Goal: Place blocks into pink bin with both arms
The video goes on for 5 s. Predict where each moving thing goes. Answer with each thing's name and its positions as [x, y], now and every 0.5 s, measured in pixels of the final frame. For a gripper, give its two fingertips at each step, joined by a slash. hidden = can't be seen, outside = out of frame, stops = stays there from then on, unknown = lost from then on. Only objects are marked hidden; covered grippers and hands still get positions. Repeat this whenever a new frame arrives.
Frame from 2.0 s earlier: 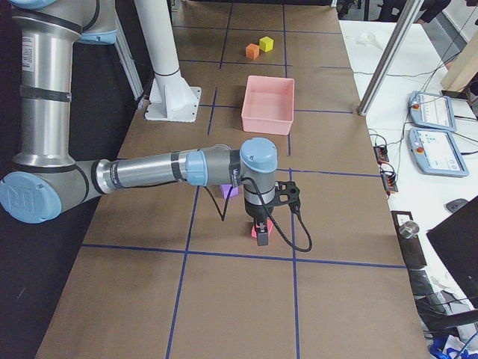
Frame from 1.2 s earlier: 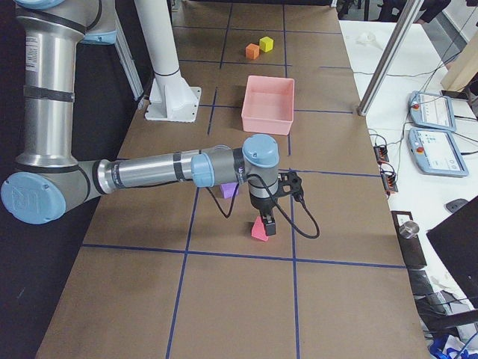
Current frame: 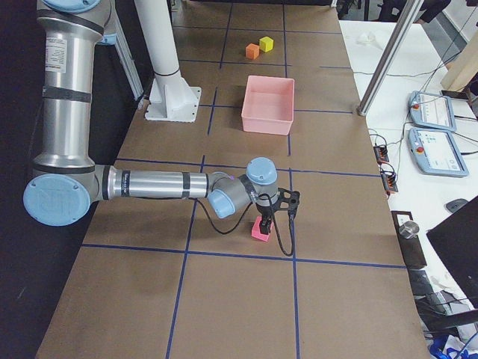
red block: [261, 230] [260, 230] [259, 231] [258, 232] [267, 203] [276, 174] [281, 144] [277, 111] [274, 91] [272, 106] [272, 111]
robot's left gripper: outside outside outside outside outside outside outside outside outside outside [273, 6]/[265, 10]
robot's right gripper: [273, 209]/[268, 231] [270, 214]/[264, 234] [263, 219]/[258, 239] [263, 218]/[258, 238] [260, 221]/[258, 235] [269, 193]/[268, 206] [284, 131]/[285, 141] [279, 94]/[279, 103] [274, 81]/[273, 90] [279, 78]/[278, 90] [293, 91]/[296, 105]

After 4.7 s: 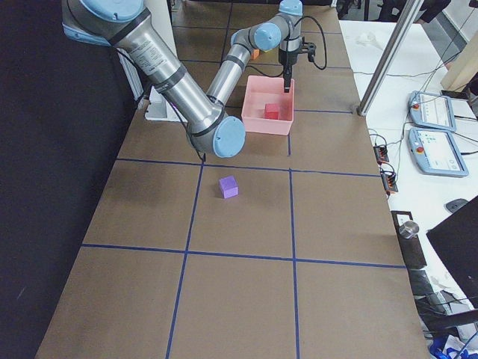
yellow block: hidden hidden hidden [266, 44] [266, 44] [267, 44] [268, 43] [284, 36] [287, 40] [275, 66] [261, 93]
robot's left gripper: outside/[266, 3] [273, 9]/[265, 14] [275, 22]/[267, 27] [273, 30]/[265, 34] [267, 38]/[259, 42] [267, 44]/[258, 48] [270, 44]/[264, 47] [286, 36]/[281, 40] [292, 38]/[290, 42] [276, 57]/[274, 63] [269, 61]/[268, 70]
robot's right gripper: [286, 80]/[286, 93] [296, 104]/[301, 120] [295, 130]/[303, 148] [292, 136]/[300, 154] [291, 137]/[300, 155] [291, 139]/[299, 157] [290, 140]/[298, 158] [286, 148]/[296, 167] [277, 166]/[287, 185] [273, 169]/[283, 189] [267, 160]/[276, 179]

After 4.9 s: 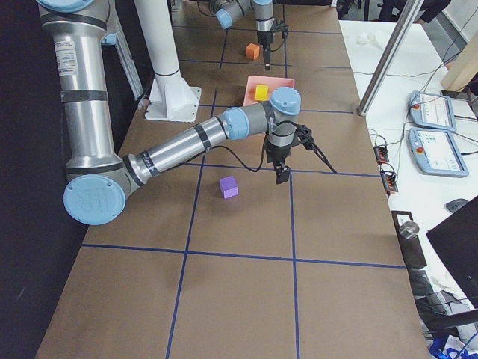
purple block: [229, 187] [229, 187] [229, 187] [230, 185] [233, 179] [236, 174] [241, 160] [253, 125] [264, 90] [259, 103] [255, 114]
robot's left gripper: [269, 61]/[269, 70] [269, 60]/[268, 69] [269, 60]/[268, 69] [268, 60]/[267, 69] [268, 59]/[267, 68] [268, 57]/[267, 65] [271, 48]/[267, 57] [271, 35]/[264, 43] [266, 29]/[257, 35] stops
robot's right gripper: [270, 163]/[279, 183] [256, 161]/[263, 179] [238, 167]/[244, 184] [228, 174]/[234, 190] [225, 180]/[231, 196] [227, 178]/[231, 189] [241, 155]/[243, 167] [258, 113]/[258, 123] [264, 84]/[262, 93] [263, 80]/[260, 91] [269, 82]/[267, 95]

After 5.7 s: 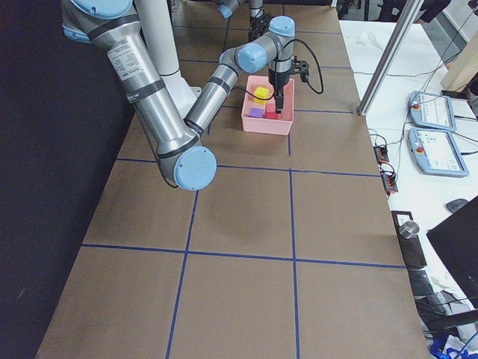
orange block: hidden hidden hidden [252, 51] [257, 55] [265, 62] [273, 69] [279, 92] [282, 101] stops
robot's left gripper: [262, 41]/[254, 48] [260, 48]/[253, 55] [257, 51]/[250, 58] [253, 54]/[249, 58] [259, 50]/[255, 54] [266, 53]/[264, 59] [274, 69]/[274, 76] [275, 62]/[273, 72] [284, 35]/[278, 44] [287, 5]/[281, 12] outside
robot's right gripper: [276, 98]/[278, 113] [276, 101]/[278, 116] [276, 103]/[277, 118] [276, 105]/[278, 120] [276, 121]/[282, 137] [267, 154]/[276, 172] [252, 182]/[262, 202] [244, 197]/[254, 219] [233, 207]/[241, 230] [229, 212]/[233, 237] [236, 210]/[238, 235]

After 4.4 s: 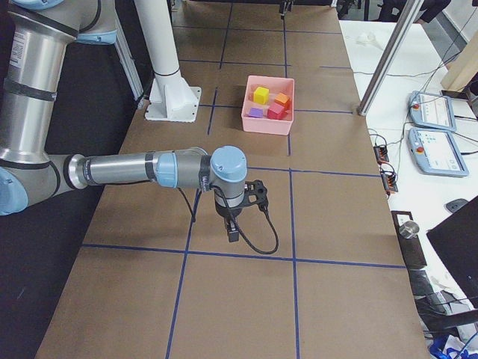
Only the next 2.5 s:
robot's left gripper: [289, 13]/[282, 21] outside outside stops
robot's right gripper: [227, 212]/[233, 237] [235, 210]/[237, 236] [237, 210]/[239, 235] stops

